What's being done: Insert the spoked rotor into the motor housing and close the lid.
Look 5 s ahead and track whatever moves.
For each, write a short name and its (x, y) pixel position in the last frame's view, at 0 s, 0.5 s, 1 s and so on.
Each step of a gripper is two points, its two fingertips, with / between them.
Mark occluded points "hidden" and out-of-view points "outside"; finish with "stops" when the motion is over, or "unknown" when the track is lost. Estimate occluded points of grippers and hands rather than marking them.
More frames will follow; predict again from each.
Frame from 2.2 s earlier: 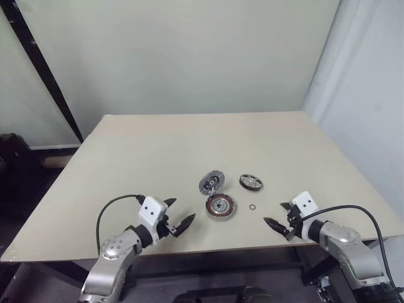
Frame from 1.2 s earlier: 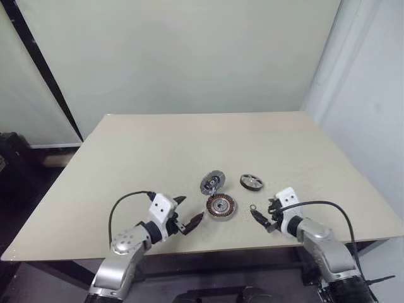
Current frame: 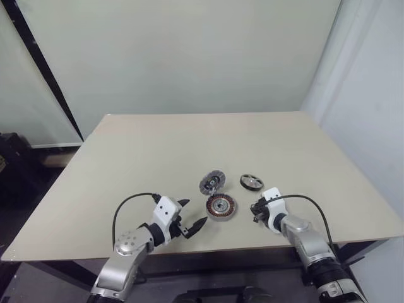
small metal ring: (252, 207) (236, 201) (221, 199) (220, 205) stops
left gripper: (190, 200)/(208, 217) (186, 199)/(203, 215) (182, 198)/(199, 214) (182, 199)/(200, 215) (183, 199)/(200, 215) (183, 199)/(201, 215) (184, 199)/(202, 215) stops
right gripper: (251, 209)/(254, 206) (235, 203)/(238, 199) (220, 200)/(223, 196) (218, 206)/(221, 203) stops

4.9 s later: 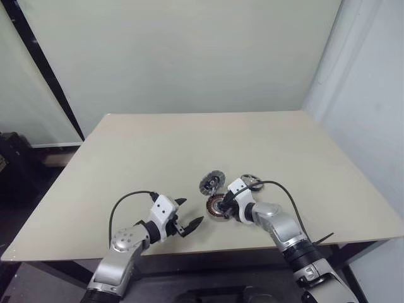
right gripper: (217, 206)/(220, 203) (218, 206)/(221, 203) (218, 206)/(221, 203) (218, 205)/(220, 202) (216, 204)/(219, 201) (217, 206)/(220, 203) (217, 206)/(220, 203) (217, 206)/(220, 203) (222, 192)/(232, 186) (243, 182)/(252, 180) (250, 179)/(254, 183)

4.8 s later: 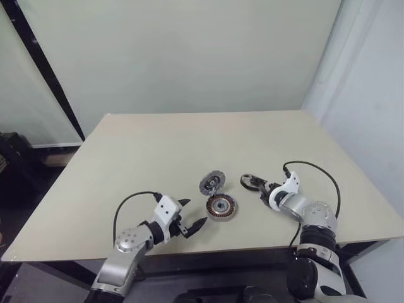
spoked rotor: (251, 182) (249, 182) (246, 181) (239, 185) (232, 189) (222, 196) (215, 205) stops
right gripper: (250, 181)/(254, 183) (250, 177)/(254, 182) (251, 184)/(252, 187) (245, 187)/(247, 191) (240, 191)/(242, 195) (230, 197)/(233, 201) (220, 204)/(223, 209) (218, 204)/(222, 209) (219, 203)/(223, 208) (220, 203)/(223, 202) (220, 202)/(222, 195)

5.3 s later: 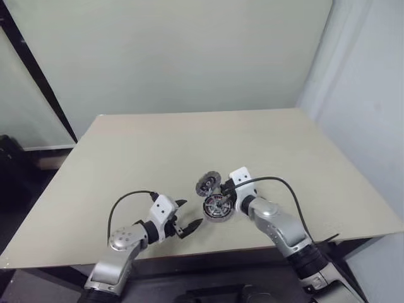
spoked rotor: (217, 206) (217, 206) (217, 206) (217, 206) (217, 206) (217, 206) (218, 208) (218, 210) (213, 216) stops
motor housing with copper coils: (218, 208) (218, 208) (218, 208) (218, 208) (218, 208) (218, 208) (219, 209) (219, 212) (214, 218) stops
round grey motor lid: (208, 183) (208, 183) (208, 183) (208, 183) (208, 183) (208, 183) (218, 185) (228, 189) (230, 196) stops
left gripper: (187, 201)/(203, 218) (183, 201)/(200, 218) (185, 200)/(202, 217) (184, 202)/(198, 212) (182, 206)/(187, 206) (181, 205)/(183, 206) (181, 203)/(183, 204) (180, 201)/(182, 201) stops
right gripper: (220, 202)/(222, 191) (215, 205)/(219, 202) (222, 213)/(226, 203) (227, 221)/(232, 204) (226, 225)/(232, 205) (225, 221)/(230, 206) (223, 219)/(226, 208) (218, 219)/(222, 210) (207, 222)/(218, 213) (206, 223)/(220, 212) (196, 226)/(223, 210)

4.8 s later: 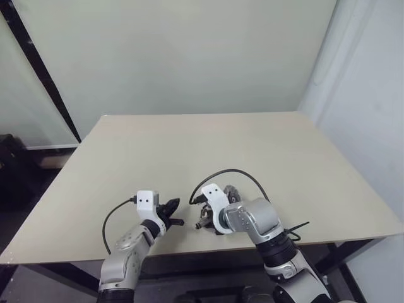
round grey motor lid: (232, 197) (229, 200) (229, 200) (227, 202) (225, 203) (211, 216) (212, 215) (213, 215) (212, 215) stops
left gripper: (178, 198)/(180, 199) (179, 199)/(181, 199) (179, 198)/(181, 199) (182, 201)/(184, 203) (186, 205)/(187, 206) (184, 205)/(186, 206) (184, 205)/(186, 206) (183, 205)/(185, 207) (183, 205)/(185, 207) (186, 206)/(187, 208) (188, 207)/(189, 209)
right gripper: (203, 223)/(221, 211) (184, 231)/(225, 208) (184, 225)/(222, 205) (206, 217)/(227, 202) (229, 210)/(231, 199) (210, 218)/(218, 206) (215, 211)/(224, 189) (210, 223)/(216, 201) (208, 222)/(214, 201) (206, 221)/(213, 202) (206, 225)/(211, 204)

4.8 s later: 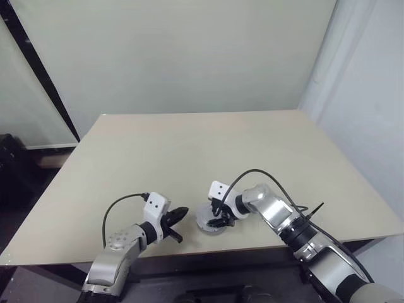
motor housing with copper coils: (212, 219) (212, 219) (213, 219) (214, 220) (216, 220) (215, 221) (214, 221) (213, 222) (208, 221) (207, 219) (203, 211)
round grey motor lid: (211, 217) (211, 218) (213, 218) (214, 217) (216, 217) (215, 218) (214, 218) (213, 218) (208, 216) (206, 215) (202, 207)
left gripper: (187, 207)/(189, 209) (189, 206)/(190, 208) (199, 206)/(201, 208) (202, 208)/(203, 210) (205, 210)/(206, 212) (204, 209)/(205, 212) (204, 208)/(205, 211) (203, 208)/(205, 210) (198, 208)/(199, 210) (188, 205)/(197, 210) (170, 202)/(185, 201)
right gripper: (206, 224)/(211, 203) (206, 225)/(210, 205) (207, 225)/(211, 205) (207, 222)/(213, 202) (206, 218)/(215, 200) (209, 211)/(221, 202) (211, 209)/(223, 212) (213, 206)/(226, 222) (214, 209)/(221, 219) (214, 210)/(219, 218) (213, 203)/(217, 211)

